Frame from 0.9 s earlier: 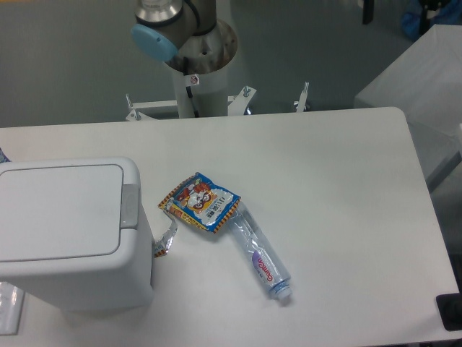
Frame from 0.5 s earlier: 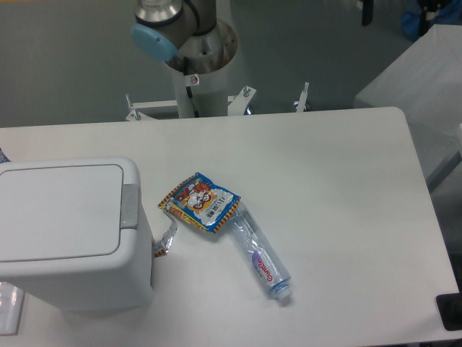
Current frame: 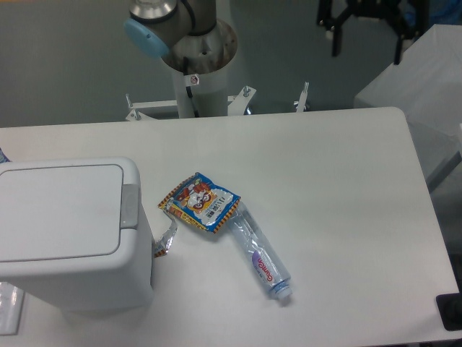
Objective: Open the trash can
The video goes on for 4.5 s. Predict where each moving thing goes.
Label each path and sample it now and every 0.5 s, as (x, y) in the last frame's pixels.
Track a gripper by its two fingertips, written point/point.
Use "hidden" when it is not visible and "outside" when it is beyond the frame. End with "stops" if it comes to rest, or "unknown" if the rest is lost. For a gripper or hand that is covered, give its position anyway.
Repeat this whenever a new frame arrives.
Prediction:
white trash can lid: (58, 212) (58, 212) (58, 212) (58, 212) (58, 212) (58, 212) (58, 212) (58, 212) (54, 207) (9, 198)
gripper: (391, 82)/(334, 74) (344, 108)/(287, 100) (322, 141)/(262, 138) (280, 169)/(220, 166) (202, 204)/(145, 201) (189, 215)/(132, 217) (185, 223)/(130, 224) (185, 226)/(130, 227) (186, 227)/(131, 229) (186, 229)/(132, 231)

